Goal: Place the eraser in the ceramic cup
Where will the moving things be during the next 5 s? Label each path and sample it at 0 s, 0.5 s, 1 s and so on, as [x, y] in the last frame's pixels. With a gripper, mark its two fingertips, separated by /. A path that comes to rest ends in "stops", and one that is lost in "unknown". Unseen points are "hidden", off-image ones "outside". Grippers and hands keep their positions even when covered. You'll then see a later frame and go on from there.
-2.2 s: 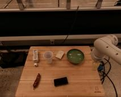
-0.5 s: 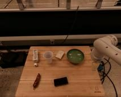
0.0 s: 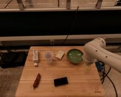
robot's right gripper: [87, 73]/[82, 60] [82, 76]/[77, 63] [78, 80]/[71, 67] [74, 84]/[66, 71] [70, 88]/[62, 76] [69, 90]/[61, 78] [69, 90]/[60, 79] [69, 90]/[59, 80] stops

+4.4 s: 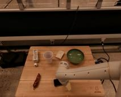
black rectangular eraser: [61, 82] [61, 82] [60, 82] [60, 82] [60, 82] [60, 82] [60, 82] [59, 82] [60, 83] [61, 84] [62, 85]
robot's right gripper: [69, 90]/[59, 80] [69, 90]/[59, 80] [69, 90]/[59, 80] [69, 89]/[58, 80] [68, 89]/[58, 80] [68, 89]/[58, 80] [68, 89]/[57, 80] [68, 88]/[57, 80] [67, 88]/[57, 81] [66, 87]/[58, 82] [62, 86]/[60, 84]

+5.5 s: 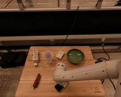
black rectangular eraser: [62, 85] [62, 85] [62, 83] [62, 82] [62, 79] [62, 77] [62, 74] [62, 71] [62, 68] [61, 64] [60, 60]
robot's right gripper: [62, 85]/[61, 85] [62, 85]/[61, 84] [62, 83]/[61, 83] [62, 82]/[61, 81] [62, 79]/[62, 79] [63, 77]/[62, 77] [63, 75]/[62, 74] [62, 72]/[62, 72] [62, 69]/[61, 69] [62, 65]/[61, 65] [60, 61]/[60, 61]

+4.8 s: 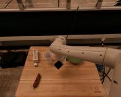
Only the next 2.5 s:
black rectangular eraser: [61, 62] [59, 58] [57, 55] [55, 54] [53, 53] [52, 53]
robot's right gripper: [61, 64]/[60, 63] [60, 59]/[59, 59] [57, 56]/[56, 56] [55, 55]/[54, 55] [54, 54]/[53, 54] [52, 54]/[52, 54]

